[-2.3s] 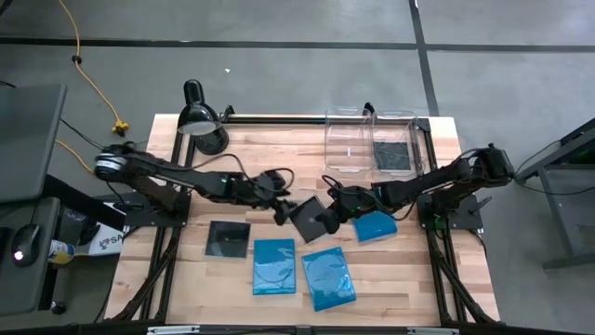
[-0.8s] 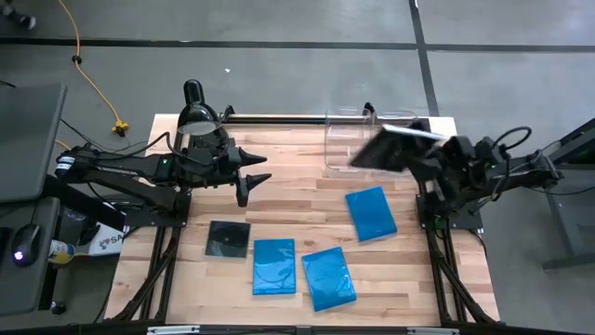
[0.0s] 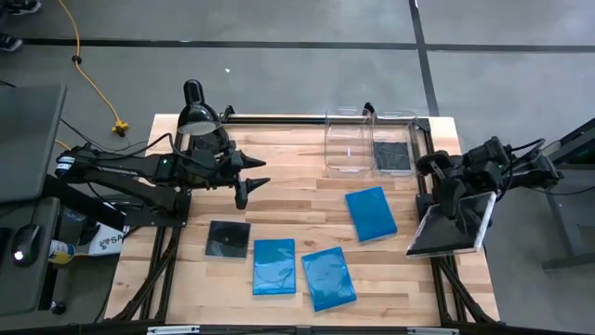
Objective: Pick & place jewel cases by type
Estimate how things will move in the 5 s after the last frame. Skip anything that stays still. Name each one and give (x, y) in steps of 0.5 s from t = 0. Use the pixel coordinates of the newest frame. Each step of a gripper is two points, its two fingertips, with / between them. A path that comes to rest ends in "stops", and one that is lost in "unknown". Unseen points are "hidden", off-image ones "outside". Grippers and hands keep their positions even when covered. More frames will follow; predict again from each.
black jewel case: (453, 225) (381, 159) (354, 108) (359, 93) (380, 125) (390, 141) (391, 145) (392, 149) (393, 152) stops
robot's left gripper: (267, 163)/(271, 178) (267, 162)/(270, 178) (266, 163)/(270, 179) (266, 163)/(270, 178) (266, 163)/(270, 178) (264, 167)/(268, 182) (261, 170)/(265, 185) stops
robot's right gripper: (453, 218)/(453, 218) (385, 166)/(385, 166) (358, 118)/(358, 118) (360, 99)/(360, 99) (370, 127)/(370, 127) (390, 136)/(390, 136) (404, 141)/(404, 141) (403, 143)/(403, 143) (398, 143)/(404, 141) (392, 144)/(401, 141) (394, 156)/(403, 154)

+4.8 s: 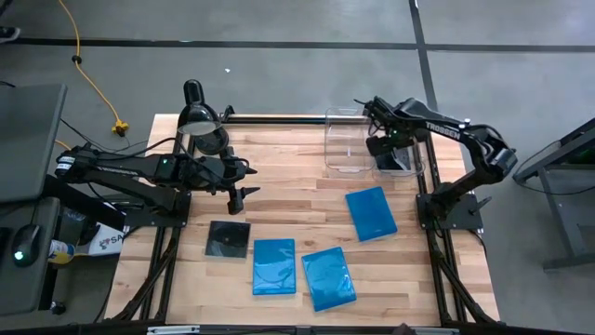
robot's left gripper: (258, 172)/(261, 187) (257, 173)/(260, 189) (257, 173)/(260, 188) (256, 170)/(260, 185) (251, 174)/(257, 186) (220, 198)/(230, 207) (207, 221)/(220, 227) (195, 230)/(208, 238) (192, 245)/(203, 254) (199, 250)/(209, 259) (206, 245)/(216, 252)
robot's right gripper: (389, 151)/(399, 148) (390, 149)/(399, 146) (372, 114)/(382, 112) (329, 110)/(337, 106) (307, 158)/(312, 150) (298, 209)/(301, 202) (300, 212)/(302, 206) (299, 213)/(301, 207) (296, 206)/(300, 201) (296, 202)/(300, 198) (298, 199)/(303, 195)

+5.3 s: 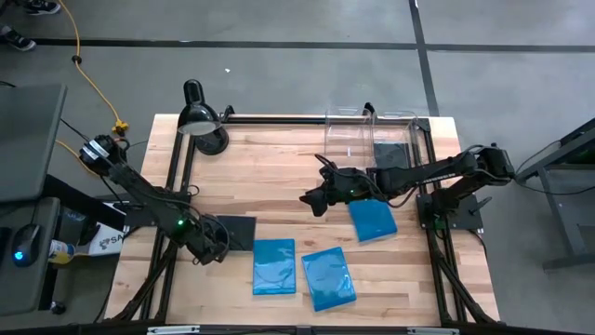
black jewel case: (233, 234) (241, 227) (257, 219) (265, 214) (265, 214) (267, 215) (271, 216) stops
blue disc case: (274, 266) (277, 266) (283, 264) (284, 264) (284, 264) (285, 265) (287, 266) stops
blue disc case: (328, 278) (329, 278) (332, 280) (334, 281) (334, 281) (335, 282) (338, 283) stops
robot's left gripper: (212, 243)/(223, 249) (221, 236)/(233, 240) (234, 222)/(246, 224) (238, 205)/(249, 209) (241, 205)/(250, 212) (246, 210)/(254, 217) (249, 213)/(258, 220) (249, 213)/(257, 220) (252, 213)/(260, 220) stops
robot's right gripper: (300, 199)/(305, 195) (308, 195)/(315, 191) (309, 193)/(316, 189) (315, 198)/(323, 194) (308, 212)/(316, 209) (295, 220)/(303, 218) (295, 218)/(306, 218) (295, 219)/(306, 219) (291, 221)/(302, 223) (290, 211)/(300, 213) (292, 222)/(303, 224)

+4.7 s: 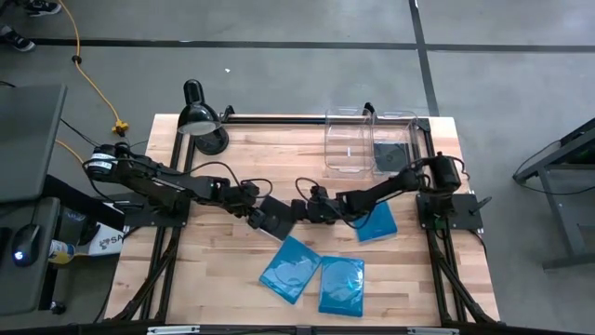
black jewel case: (274, 219) (274, 219) (275, 218) (276, 217) (277, 217) (277, 217) (278, 216) (281, 215) (285, 215) stops
robot's left gripper: (256, 214)/(264, 221) (256, 214)/(264, 220) (256, 214)/(264, 221) (256, 216)/(263, 224) (256, 216)/(263, 224) (256, 216)/(264, 223) (257, 216)/(265, 223) (260, 217)/(268, 223) (269, 219)/(277, 224) stops
robot's right gripper: (289, 215)/(299, 217) (292, 225)/(302, 227) (283, 231)/(293, 233) (280, 221)/(290, 222) (279, 218)/(289, 218) (277, 214)/(286, 214) (277, 216)/(286, 215) (282, 217)/(292, 216) (294, 215)/(306, 213) (305, 212)/(317, 210) (302, 209)/(314, 208)

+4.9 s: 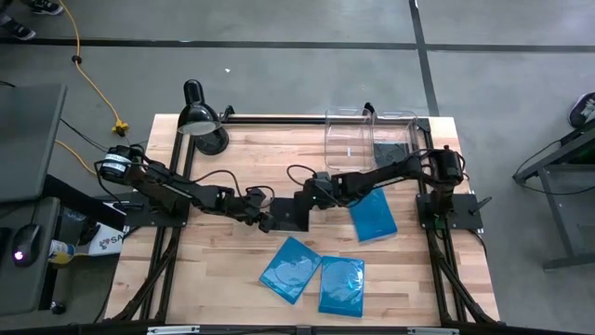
black jewel case: (289, 215) (289, 215) (287, 216) (286, 215) (283, 214) (280, 212) (279, 211) (288, 208) (297, 206) (305, 204) (305, 204)
robot's right gripper: (302, 208)/(314, 206) (301, 213)/(313, 214) (297, 216)/(308, 217) (292, 212)/(303, 211) (289, 212)/(299, 211) (285, 206)/(296, 204) (277, 205)/(286, 203) (276, 217)/(284, 214) (280, 211)/(287, 209) (298, 208)/(307, 204) (308, 197)/(318, 192)

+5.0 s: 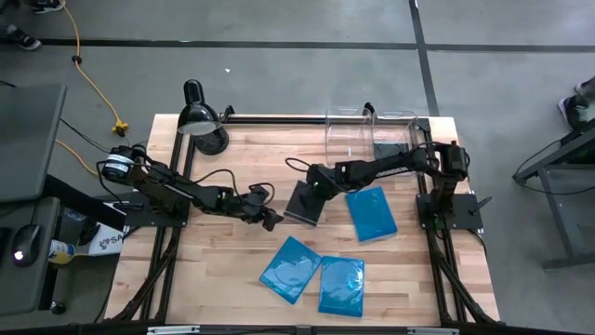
black jewel case: (305, 204) (307, 205) (304, 211) (302, 216) (302, 218) (305, 217) (297, 222) (297, 222) stops
robot's left gripper: (277, 213)/(285, 218) (277, 213)/(285, 217) (278, 208)/(286, 212) (275, 207)/(284, 213) (274, 229)/(281, 235) (274, 221)/(282, 226) (270, 218)/(279, 222) (271, 220)/(280, 224) stops
robot's right gripper: (308, 197)/(318, 192) (311, 202)/(321, 196) (308, 220)/(317, 215) (300, 229)/(310, 224) (309, 216)/(318, 210) (317, 213)/(327, 207) (306, 225)/(316, 221) (307, 224)/(317, 219) (319, 229)/(329, 223) (310, 236)/(320, 233) (304, 235)/(312, 233)

